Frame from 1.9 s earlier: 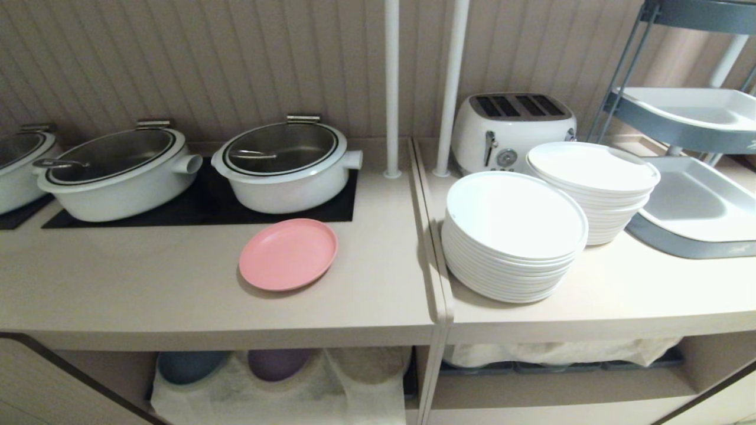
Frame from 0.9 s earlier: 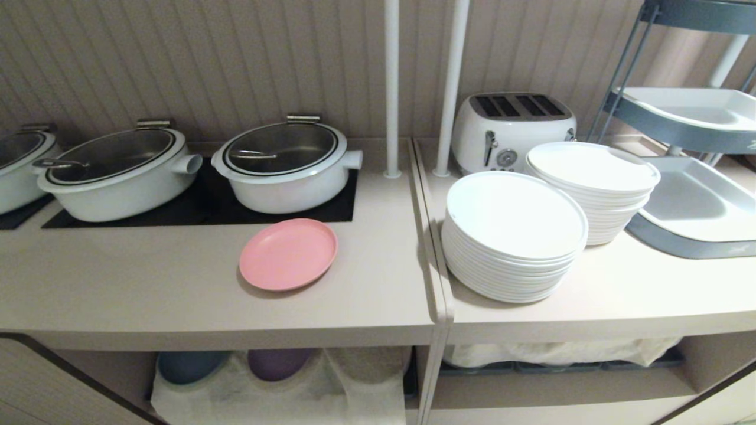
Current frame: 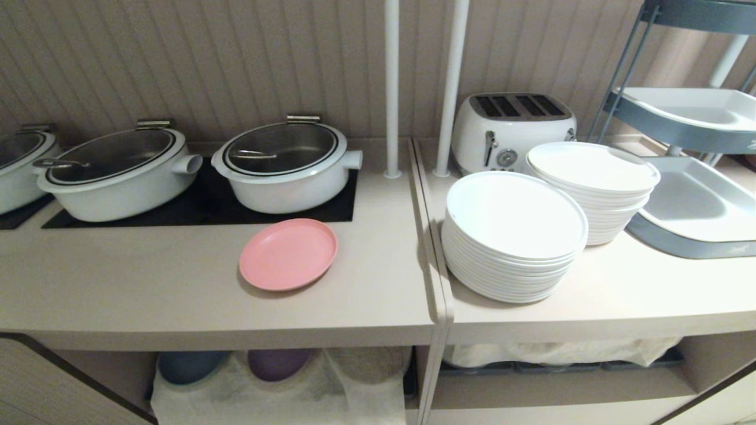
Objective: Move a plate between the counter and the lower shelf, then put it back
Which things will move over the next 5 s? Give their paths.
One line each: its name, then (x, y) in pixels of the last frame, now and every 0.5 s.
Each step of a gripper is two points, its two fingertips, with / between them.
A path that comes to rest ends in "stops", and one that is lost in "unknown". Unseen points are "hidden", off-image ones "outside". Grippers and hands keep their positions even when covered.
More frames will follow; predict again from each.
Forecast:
pink plate: (288, 254) (288, 254) (288, 254) (289, 256) (318, 257) (349, 257) stops
robot's left gripper: outside outside outside outside outside outside outside outside (11, 415)/(13, 416) (63, 313)/(65, 313) (124, 288)/(127, 288)

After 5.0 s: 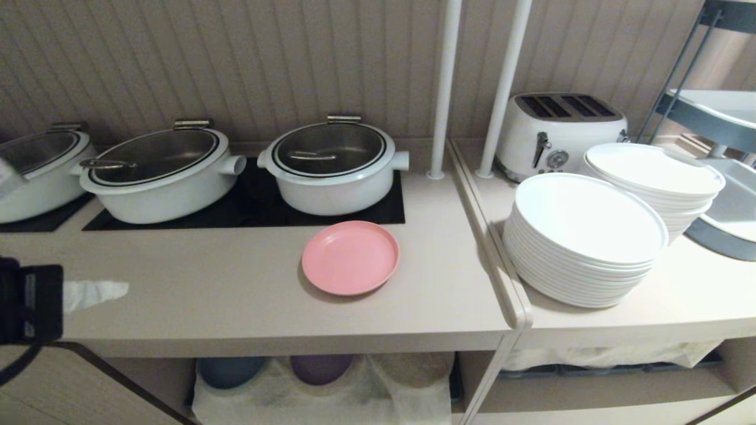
robot's left gripper: (124, 288)/(127, 288) (184, 250)/(186, 249) (228, 240)/(230, 239) (276, 237)/(278, 237) (288, 253)/(290, 253) (283, 266)/(303, 261) (276, 273)/(316, 263) (274, 273)/(321, 262) (267, 277)/(316, 270) (278, 267)/(326, 261) (283, 269)/(330, 263)

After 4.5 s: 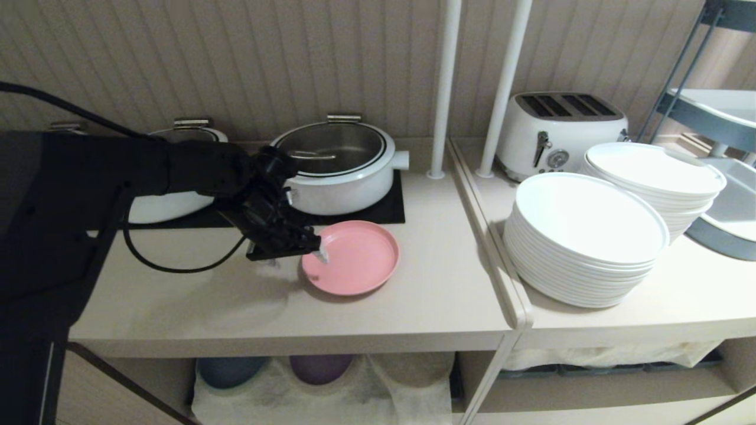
pink plate: (351, 257) (351, 257) (351, 257) (351, 257) (351, 257) (352, 265) (353, 261) (352, 258) (346, 262) (325, 285) (293, 321)
robot's left gripper: (279, 267)/(327, 261) (283, 269)/(331, 263) (286, 265)/(333, 260) (285, 268)/(332, 263) (289, 269)/(328, 264) (306, 265)/(307, 265) (306, 258)/(308, 258) (301, 261)/(302, 261) (294, 263)/(295, 262) (279, 274)/(281, 273) (253, 291)/(255, 290)

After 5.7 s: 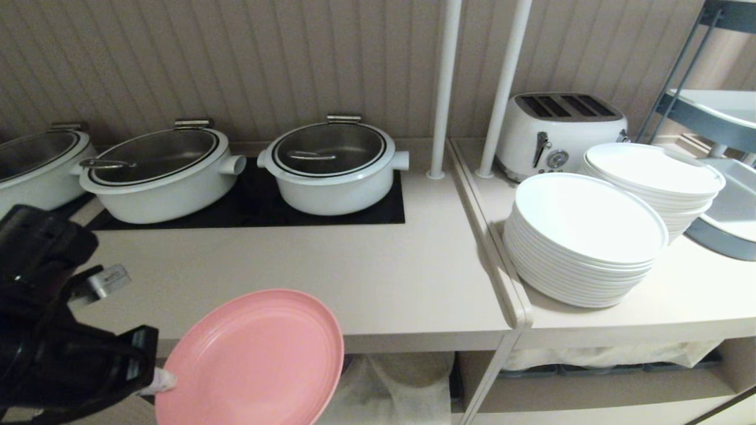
pink plate: (249, 368) (219, 411) (213, 424) (216, 423) (219, 422) stops
robot's left gripper: (169, 384)/(171, 383) outside outside outside outside outside stops

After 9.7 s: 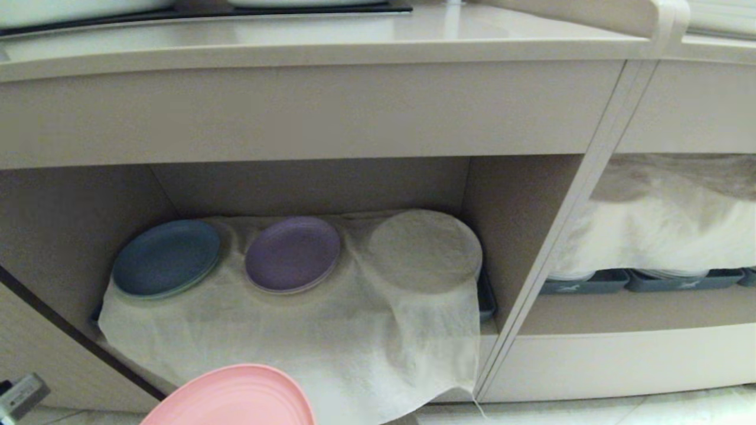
pink plate: (226, 423) (228, 423) (232, 423) (235, 424) (236, 423) (237, 424) (238, 424) (239, 424) (240, 424) (241, 415) (252, 396)

